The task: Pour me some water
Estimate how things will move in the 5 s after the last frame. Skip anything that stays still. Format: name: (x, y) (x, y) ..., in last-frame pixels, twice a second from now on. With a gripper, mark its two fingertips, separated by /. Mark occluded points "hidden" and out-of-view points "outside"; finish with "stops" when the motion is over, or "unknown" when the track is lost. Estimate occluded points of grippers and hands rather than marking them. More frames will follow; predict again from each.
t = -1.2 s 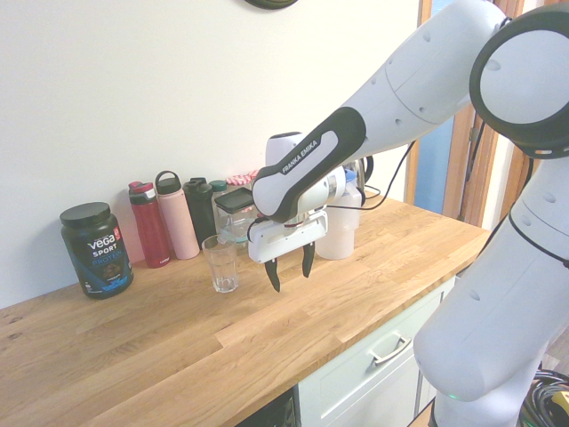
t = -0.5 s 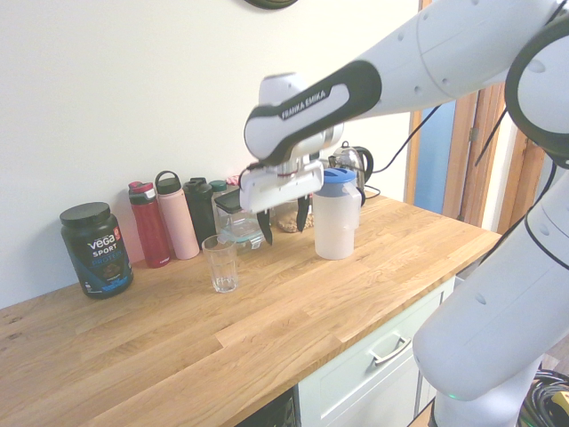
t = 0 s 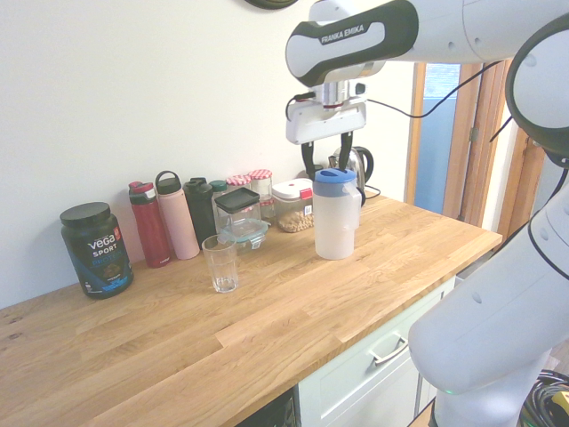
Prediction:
translucent pitcher with blue lid: (335, 214) (335, 214) (335, 214) (335, 214) (334, 214) (331, 209) (323, 201) (300, 209) (280, 221) (269, 221) (275, 223)
robot gripper: (313, 181)/(341, 172) (323, 192)/(348, 182) (332, 203)/(355, 192) (341, 209)/(359, 199) (344, 209)/(356, 201) (345, 204)/(352, 199) (341, 194)/(347, 191) (323, 198)/(326, 195) (301, 202)/(303, 199) (285, 199)/(287, 195) (285, 199)/(287, 196)

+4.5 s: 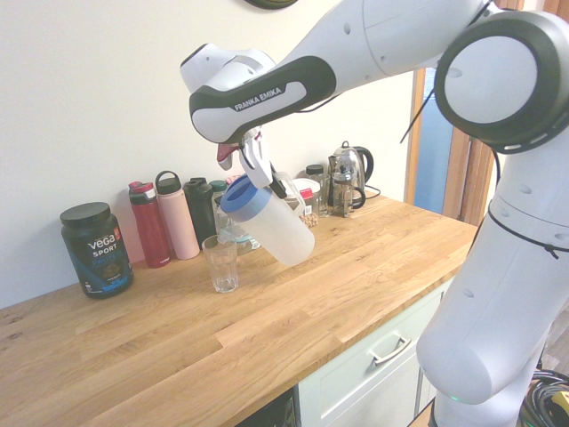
translucent pitcher with blue lid: (269, 221) (276, 223) (267, 224) (266, 223) (266, 222) (293, 204) (319, 186) (315, 192) (323, 207) (327, 213) (329, 214)
robot gripper: (284, 198)/(286, 195) (285, 199)/(287, 196) (272, 201)/(275, 197) (271, 200)/(273, 197) (271, 199)/(274, 196) (304, 185)/(308, 181) (335, 171)/(341, 168) (330, 184)/(337, 180) (338, 200)/(345, 196) (341, 206)/(348, 201) (344, 208)/(354, 200)

